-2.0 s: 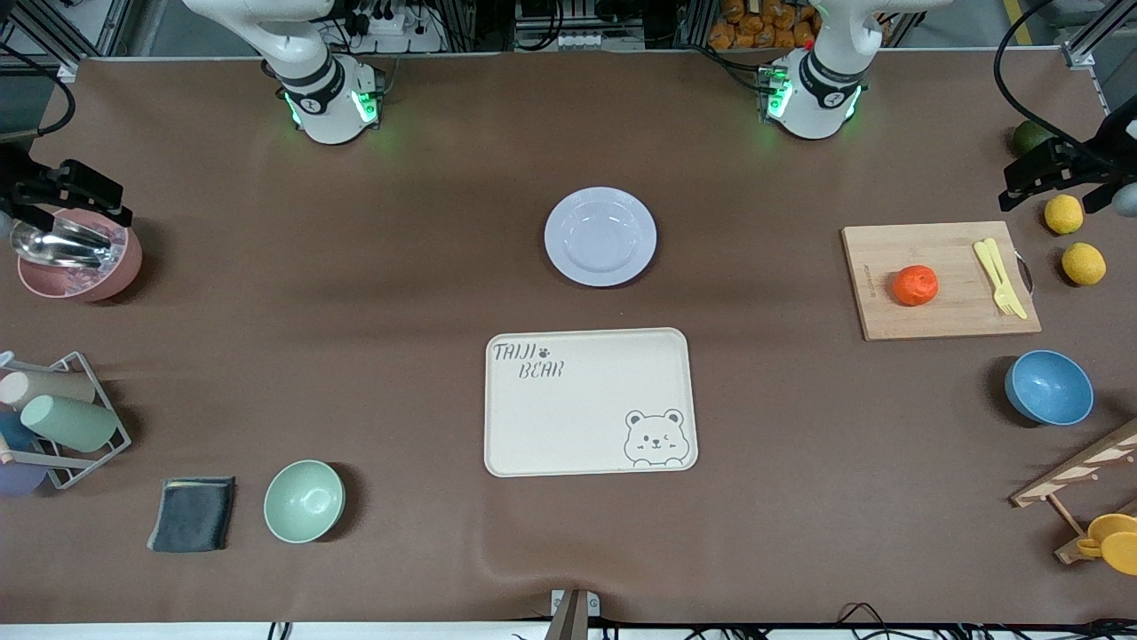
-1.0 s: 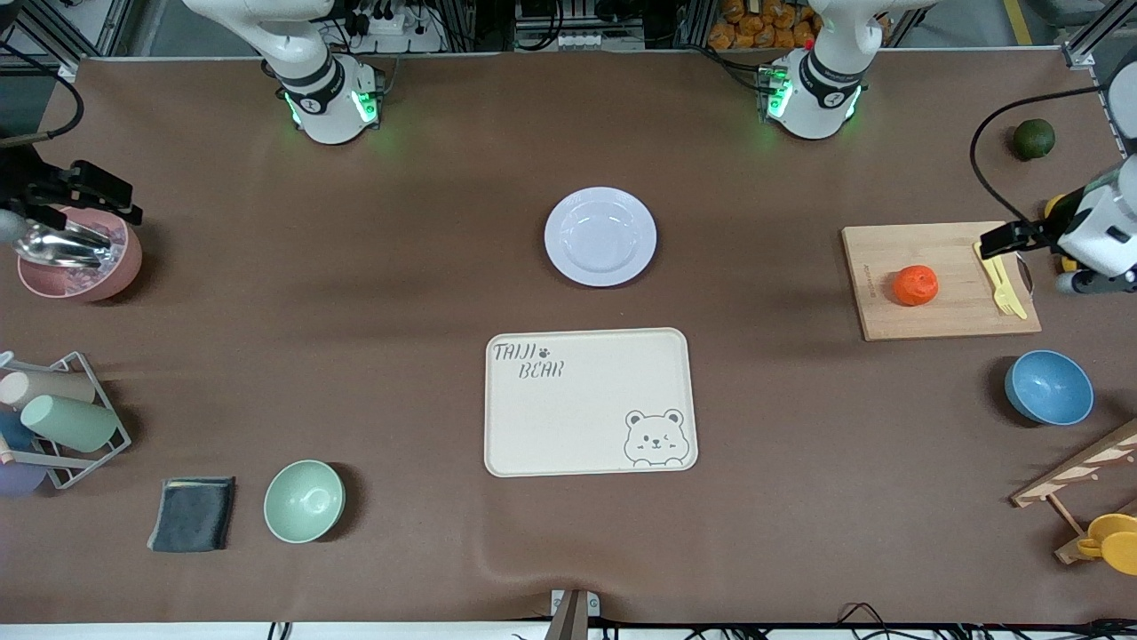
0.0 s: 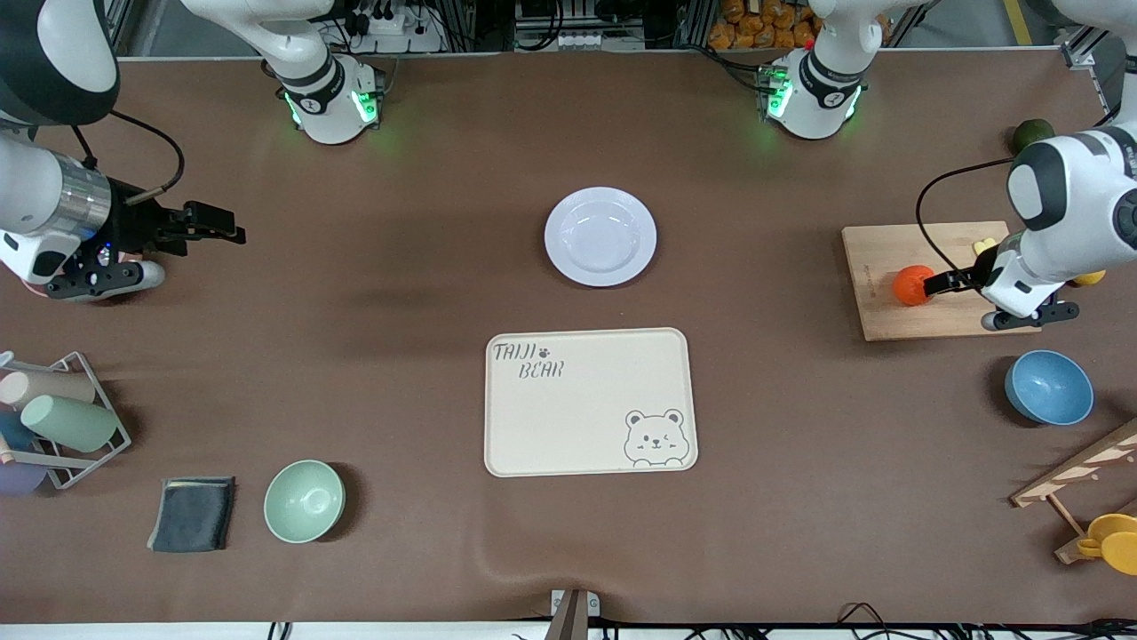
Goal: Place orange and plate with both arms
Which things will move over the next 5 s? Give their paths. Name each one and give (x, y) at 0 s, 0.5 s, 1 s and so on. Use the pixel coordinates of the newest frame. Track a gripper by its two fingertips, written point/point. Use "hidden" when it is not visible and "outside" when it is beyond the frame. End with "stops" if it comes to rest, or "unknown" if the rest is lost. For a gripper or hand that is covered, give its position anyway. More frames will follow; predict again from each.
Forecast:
orange: (915, 284) (915, 284) (915, 284) (914, 285) (891, 296) (868, 307) (735, 294) hidden hidden hidden hidden
robot's left gripper: (930, 291)/(978, 283) (911, 293)/(957, 286) (901, 293)/(946, 287) (896, 291)/(940, 285) (897, 291)/(930, 286) (854, 310)/(888, 310) (723, 302)/(758, 297) (633, 263)/(665, 252) (587, 256)/(617, 243) (579, 260)/(617, 241) (592, 287)/(634, 263)
robot's right gripper: (188, 249)/(242, 237) (205, 250)/(260, 236) (214, 251)/(269, 237) (217, 254)/(272, 240) stops

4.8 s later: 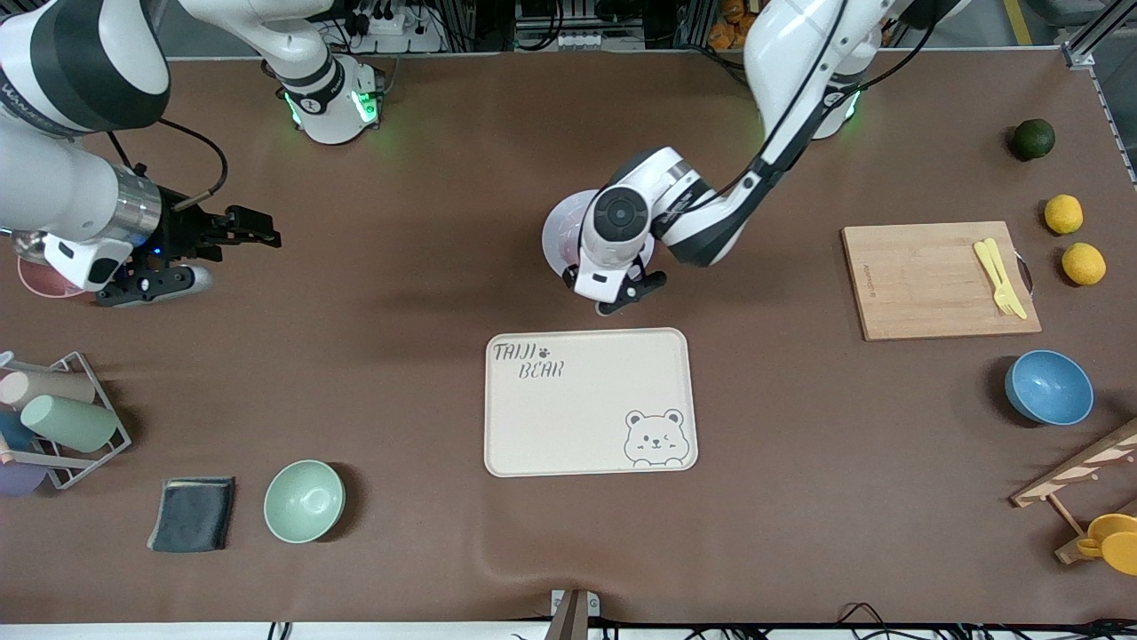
robot's left gripper: (581, 278)/(621, 256) (651, 304)/(697, 276) (804, 316)/(863, 292) (852, 280)/(917, 258) (941, 252)/(1009, 239) (967, 235)/(1037, 224) (965, 228)/(1036, 220) (964, 227)/(1036, 220) (967, 232)/(1040, 227) (961, 232)/(1034, 228) (957, 235)/(1029, 231)
robot's right gripper: (223, 254)/(277, 241) (223, 254)/(277, 241) (242, 253)/(295, 238) (321, 261)/(371, 248) (388, 259)/(433, 250) (396, 257)/(442, 249) (418, 254)/(464, 247) (482, 238)/(523, 234) (505, 246)/(536, 239) (542, 238)/(570, 230) (555, 238)/(571, 234)

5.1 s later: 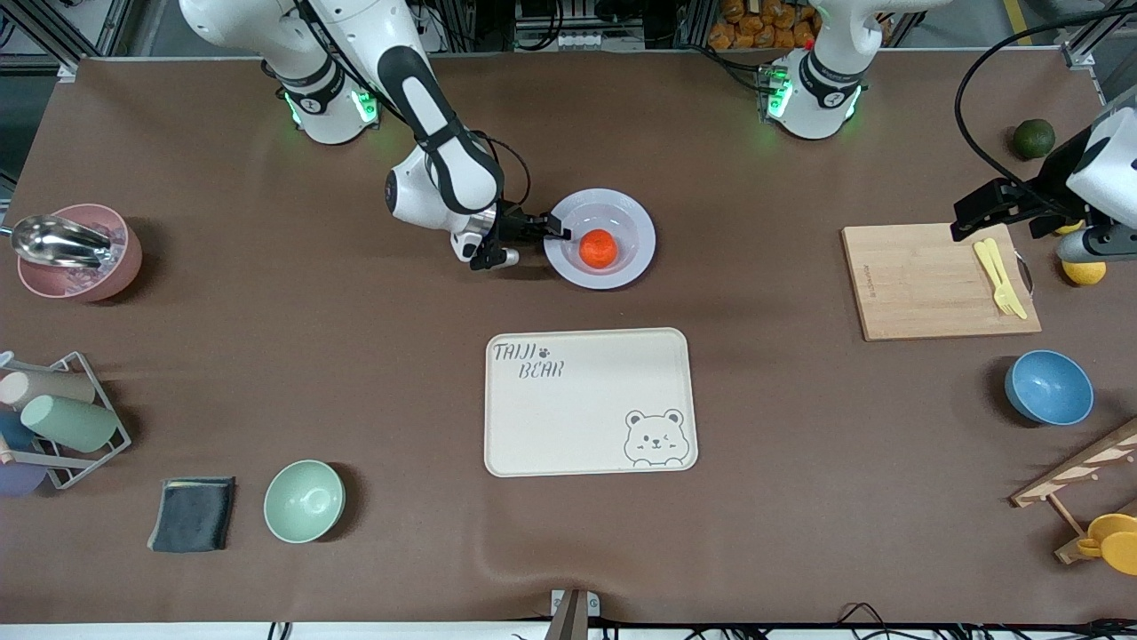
orange: (597, 249) (613, 257) (615, 281) (587, 336) (577, 368) (565, 385) (562, 394) (559, 402) stops
pale lavender plate: (599, 238) (616, 244) (620, 265) (596, 321) (586, 354) (575, 372) (571, 380) (567, 388) stops
robot's right gripper: (561, 236)/(571, 233) (575, 237)/(578, 236) (587, 254)/(589, 253) (562, 310)/(564, 310) (554, 338)/(556, 339) (543, 352)/(545, 353) (539, 364)/(541, 364) (534, 372)/(537, 373) (509, 382)/(531, 384) (472, 393)/(505, 392) (382, 372)/(420, 368)

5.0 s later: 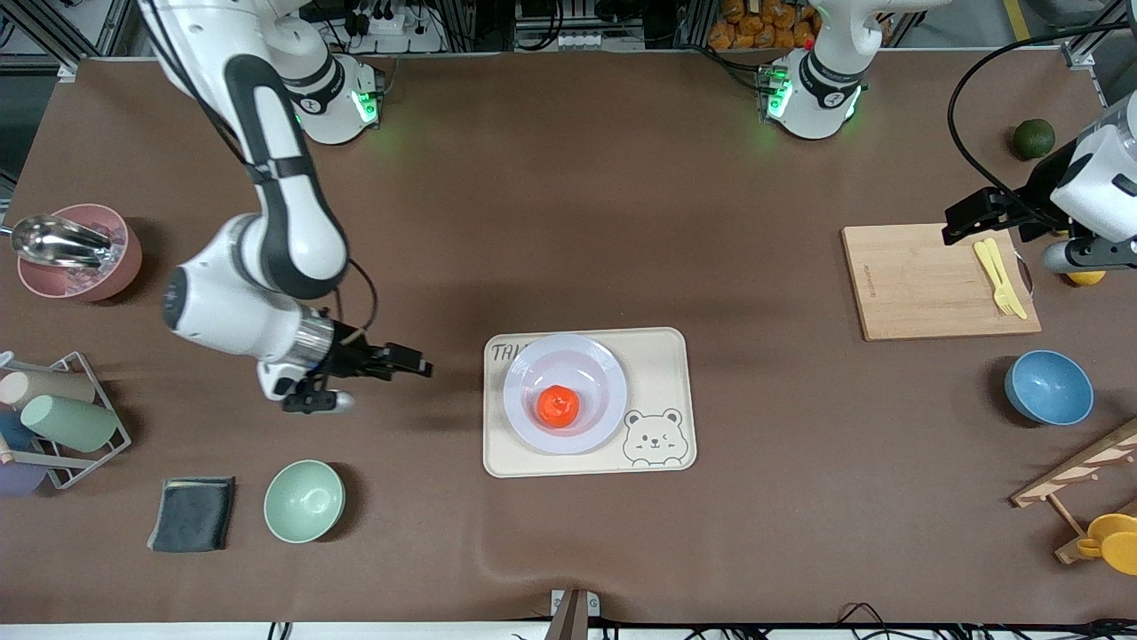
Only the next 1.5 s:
robot's right gripper: (391, 375)/(428, 371) (302, 343)/(346, 333) (192, 316)/(249, 303) (107, 250)/(177, 239)

